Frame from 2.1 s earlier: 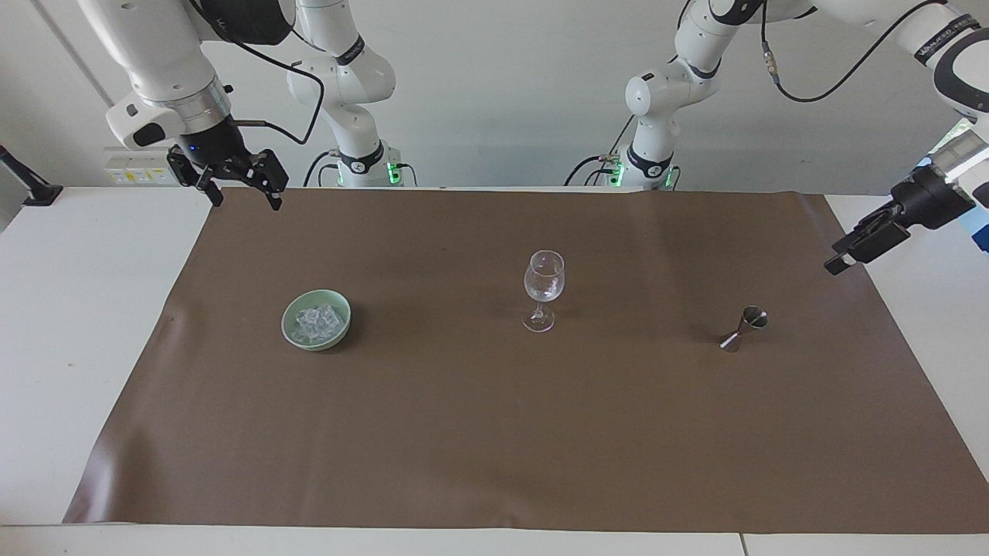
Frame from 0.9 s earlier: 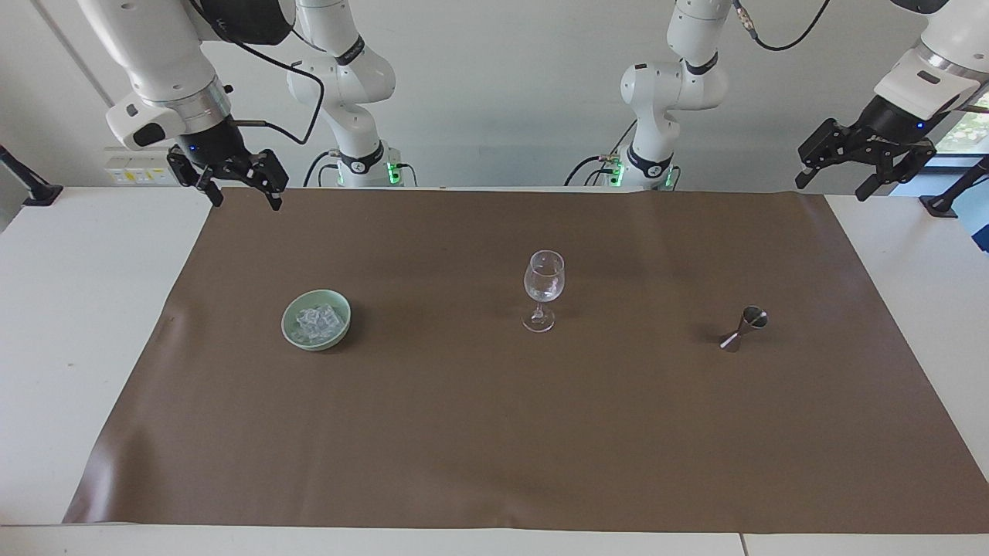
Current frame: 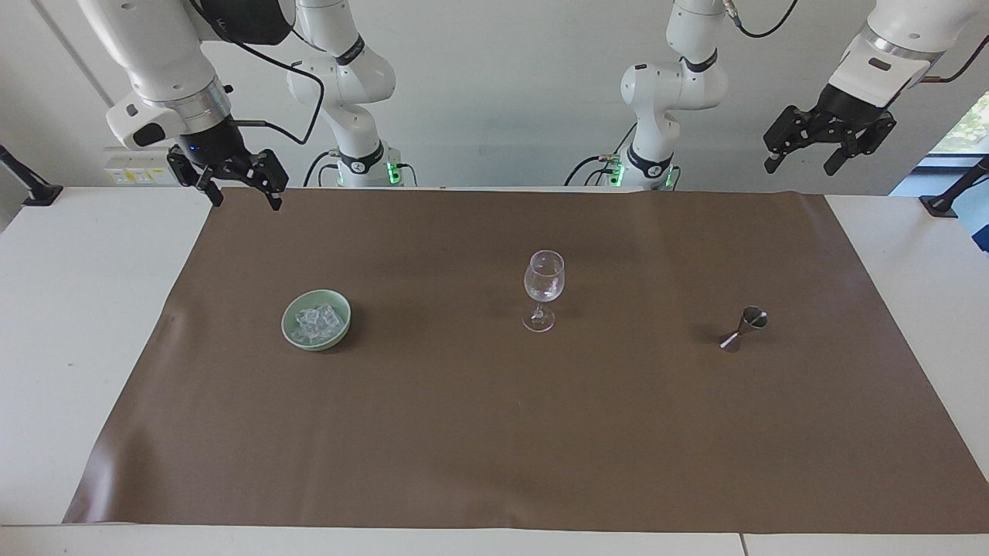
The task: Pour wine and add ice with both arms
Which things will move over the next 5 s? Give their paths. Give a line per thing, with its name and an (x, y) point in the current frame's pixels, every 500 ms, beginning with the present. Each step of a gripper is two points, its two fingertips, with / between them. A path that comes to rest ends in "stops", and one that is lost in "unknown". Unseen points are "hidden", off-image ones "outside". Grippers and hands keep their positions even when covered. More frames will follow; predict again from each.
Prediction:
robot's left gripper: (773, 168)/(829, 169) (772, 169)/(826, 169) (800, 105)/(857, 105) (783, 62)/(838, 63) (782, 66)/(837, 67) (783, 66)/(837, 67) (780, 66)/(836, 67) (768, 114)/(827, 118) (764, 162)/(820, 168) (784, 163)/(839, 167) (795, 169)/(850, 172)
robot's right gripper: (221, 202)/(275, 206) (221, 202)/(275, 206) (221, 202)/(275, 206) (221, 202)/(275, 206) (221, 202)/(275, 206) (221, 202)/(275, 206) (221, 202)/(275, 206) (221, 202)/(275, 206) (221, 201)/(275, 205) (219, 197)/(273, 201) (236, 236)/(288, 239)

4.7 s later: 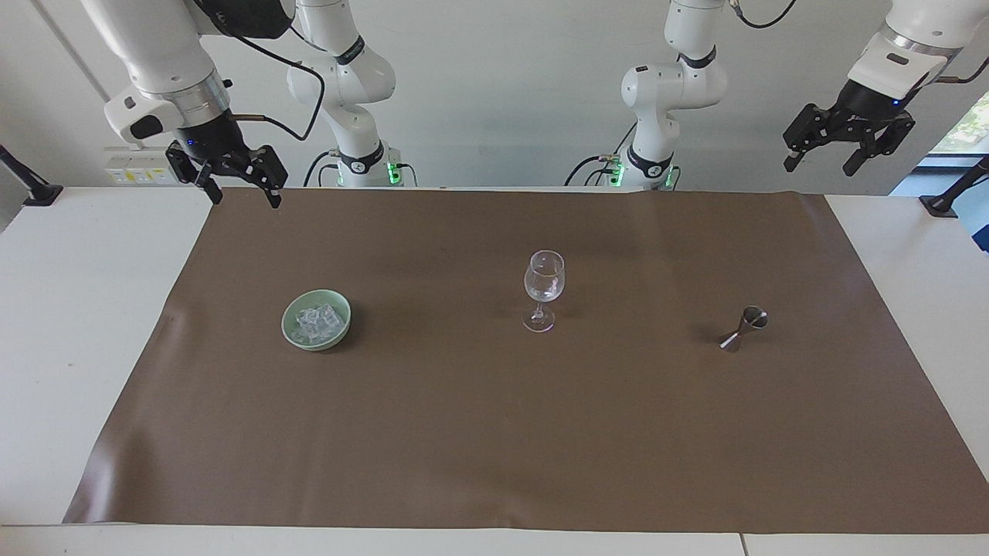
clear ice cube: (311, 317) (311, 317) (311, 317) (311, 317) (311, 317) (310, 317) (306, 316) (308, 308) (335, 290) (397, 257) (473, 215)
robot's right gripper: (220, 199)/(274, 203) (248, 261)/(297, 264) (278, 301)/(323, 303) (289, 312)/(333, 314) (297, 311)/(333, 312) (307, 314)/(322, 314) (304, 316)/(316, 316) (300, 306)/(312, 306) (331, 290)/(344, 289) (387, 261)/(400, 259) (468, 214)/(482, 212)

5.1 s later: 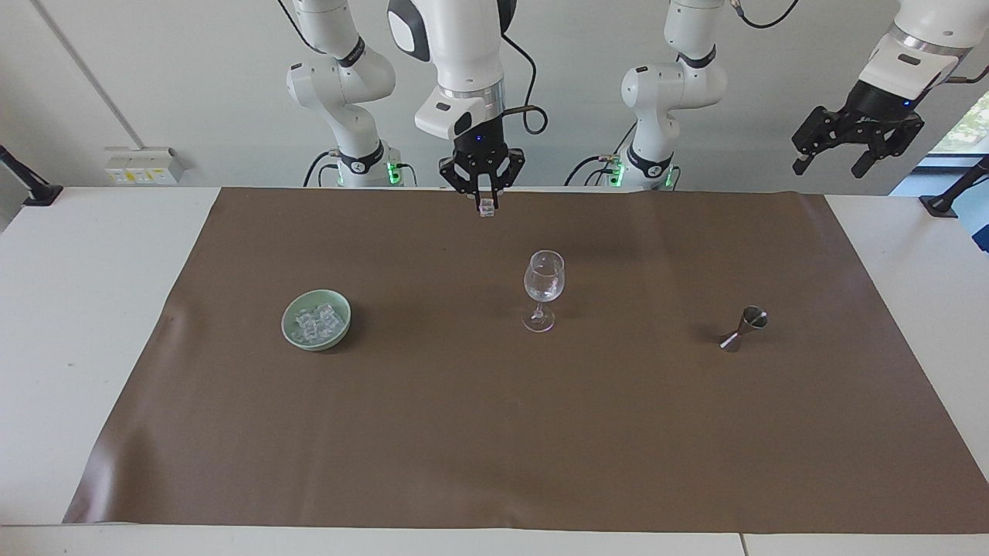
clear ice cube: (487, 207) (526, 190) (544, 227) (549, 240) (550, 248) (549, 251) (546, 276) (546, 286) stops
robot's left gripper: (802, 170)/(857, 172) (805, 170)/(860, 172) (807, 170)/(861, 172) (807, 170)/(861, 172) (809, 170)/(864, 171) (810, 170)/(865, 171) (811, 170)/(865, 171) (810, 172)/(865, 173) (804, 178)/(861, 181) (795, 181)/(855, 187) (787, 184)/(849, 191)
robot's right gripper: (481, 207)/(494, 205) (518, 190)/(531, 187) (539, 228)/(551, 225) (547, 244)/(559, 241) (545, 250)/(557, 246) (543, 252)/(555, 248) (530, 253)/(565, 243) (524, 253)/(570, 239) (500, 250)/(548, 238) (388, 257)/(440, 246) (289, 235)/(345, 229)

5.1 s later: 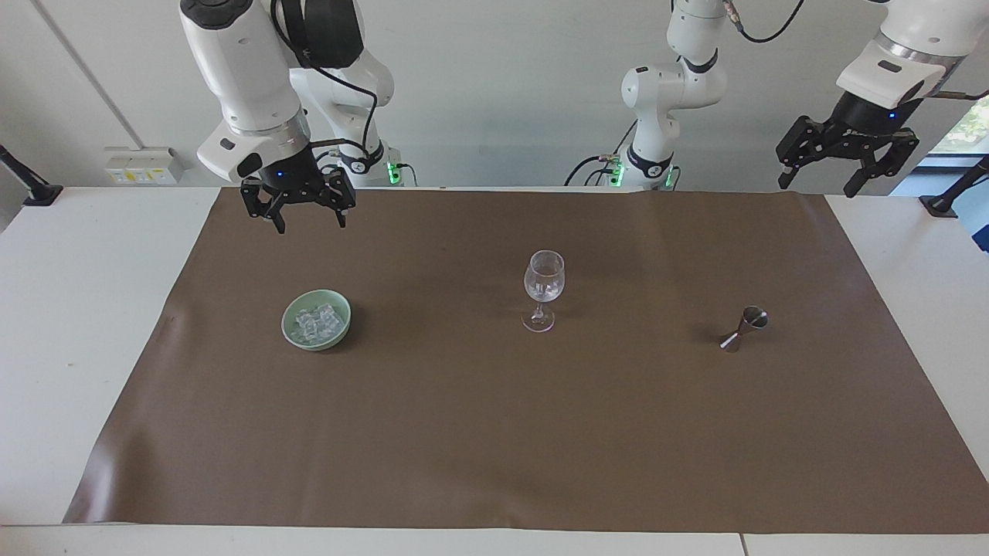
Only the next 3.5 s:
robot's left gripper: (787, 184)/(848, 191) (793, 183)/(853, 189) (797, 174)/(858, 180) (798, 170)/(860, 176) (798, 171)/(860, 177) (801, 172)/(864, 178) stops
robot's right gripper: (285, 229)/(341, 224) (279, 218)/(334, 214) (267, 218)/(322, 216) (267, 218)/(322, 216) (267, 218)/(322, 216) (267, 218)/(322, 216) (264, 218)/(320, 216) (220, 217)/(274, 219)

